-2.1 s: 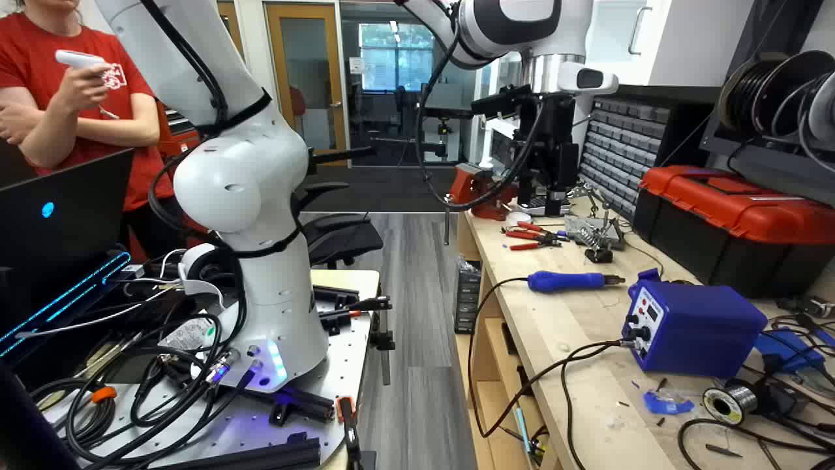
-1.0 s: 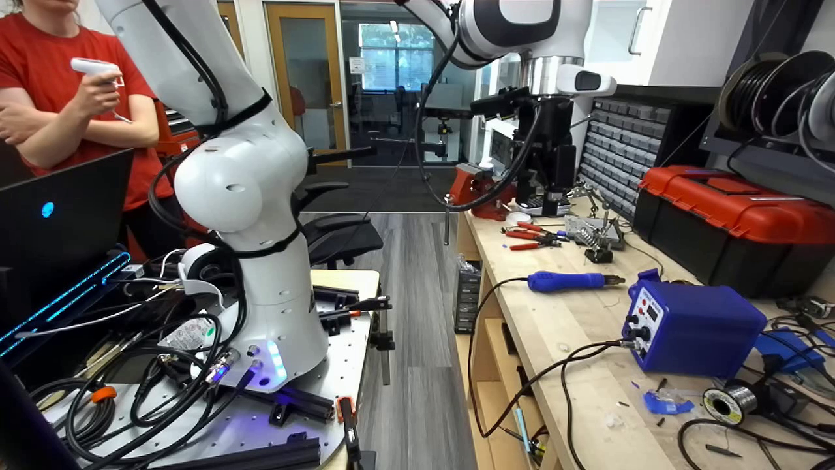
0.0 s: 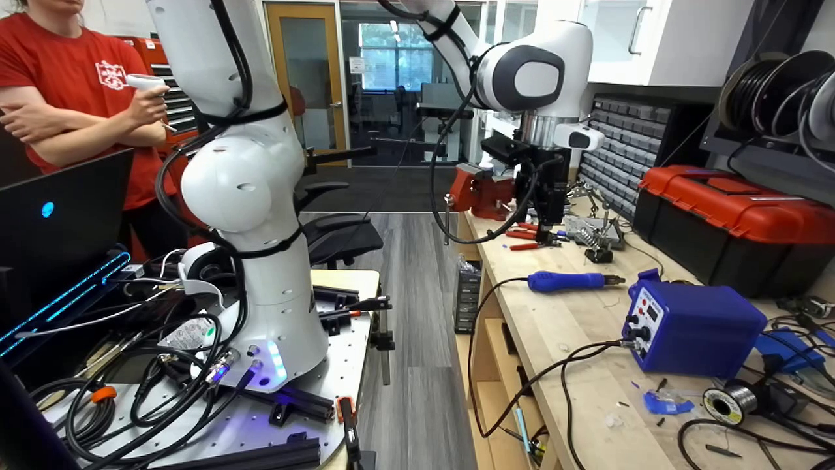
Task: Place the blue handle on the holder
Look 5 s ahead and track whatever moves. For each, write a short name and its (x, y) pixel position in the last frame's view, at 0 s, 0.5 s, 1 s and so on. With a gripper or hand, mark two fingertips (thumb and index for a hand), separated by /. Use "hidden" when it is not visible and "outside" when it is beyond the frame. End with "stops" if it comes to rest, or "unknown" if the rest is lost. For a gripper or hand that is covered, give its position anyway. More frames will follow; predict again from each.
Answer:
hand on the left: (18, 104)/(0, 119) (27, 104)/(7, 119) (34, 103)/(16, 119) (18, 106)/(0, 120) (19, 106)/(1, 121) (21, 107)/(1, 122) (33, 107)/(14, 123) (44, 111)/(26, 128) (50, 118)/(33, 133) (44, 120)/(26, 136) (45, 123)/(27, 140)
hand on the right: (151, 85)/(168, 89) (163, 90)/(179, 94) (161, 86)/(179, 91) (113, 67)/(135, 68) (126, 74)/(146, 75) (138, 81)/(157, 83) (154, 87)/(172, 88) (166, 97)/(182, 99) (166, 103)/(183, 104) (156, 106)/(174, 108) (166, 118)/(185, 118)
gripper: (541, 241)/(522, 223) (541, 252)/(522, 233) (544, 255)/(527, 236) (544, 256)/(528, 237) (544, 256)/(528, 237) (538, 263)/(522, 244) (547, 268)/(530, 249) (567, 271)/(549, 252) (575, 280)/(556, 260) (573, 282)/(557, 267) (571, 292)/(553, 276)

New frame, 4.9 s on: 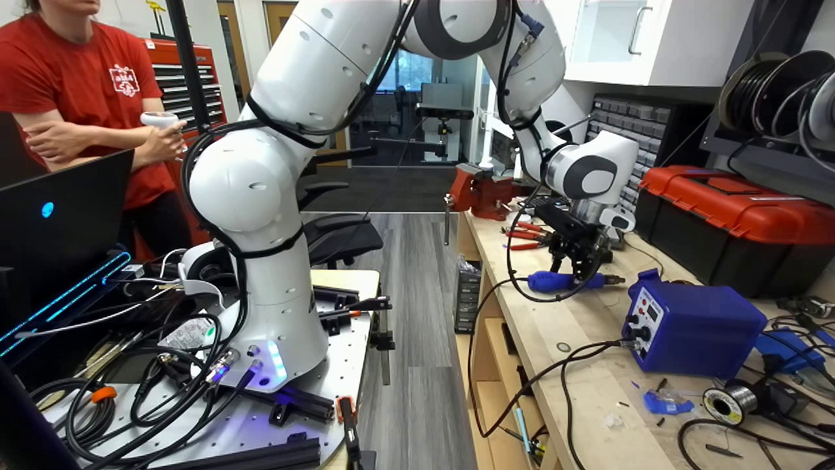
blue hot air gun handle: (573, 281) (573, 281) (564, 274) (562, 272) (569, 263) (590, 247) (620, 235) (638, 242) (636, 256) (630, 263) (632, 264)
hand on the left: (44, 124)/(26, 141) (51, 117)/(34, 133) (43, 114)/(25, 130) (39, 112)/(20, 129) (33, 105)/(17, 121) (26, 95)/(13, 112) (24, 94)/(11, 111) (20, 97)/(7, 113) (22, 101)/(9, 117) (27, 104)/(15, 123) (35, 105)/(22, 125)
hand on the right: (167, 123)/(185, 123) (163, 91)/(180, 90) (148, 88)/(165, 90) (136, 85)/(153, 86) (120, 70)/(139, 71) (95, 54)/(118, 57) (74, 57)/(100, 61) (62, 70)/(93, 74) (71, 82)/(102, 84) (89, 87)/(118, 90) (106, 91)/(132, 95)
gripper: (571, 289)/(555, 274) (569, 298)/(549, 280) (565, 279)/(547, 265) (564, 277)/(554, 269) (567, 271)/(558, 264) (591, 251)/(582, 244) (623, 236)/(613, 230) (635, 246)/(627, 240) (629, 263)/(622, 256) (622, 268)/(616, 261) (622, 269)/(616, 262)

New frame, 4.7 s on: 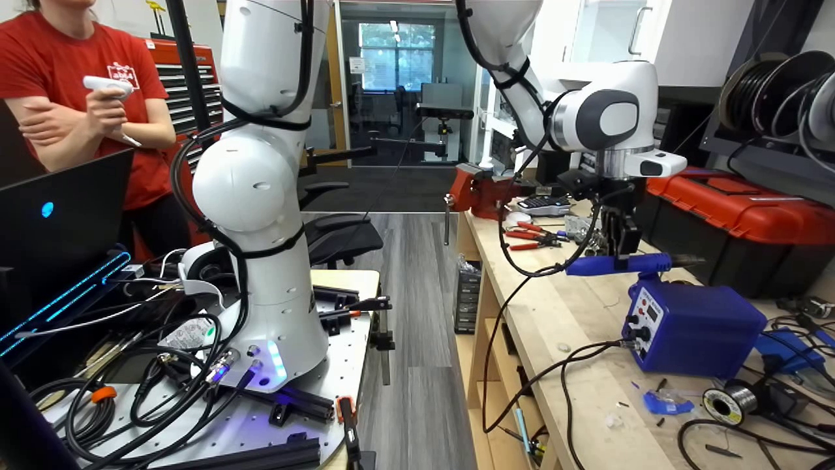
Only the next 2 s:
blue hot air gun handle: (629, 264) (635, 265) (639, 270) (643, 276) (642, 285)
hand on the right: (98, 89)/(125, 93) (112, 94)/(139, 96) (112, 98)/(138, 101) (110, 101)/(137, 104) (104, 95)/(130, 93)
gripper: (621, 268)/(615, 261) (627, 270)/(620, 263) (637, 274)/(629, 267) (637, 281)/(629, 273) (640, 281)/(625, 268)

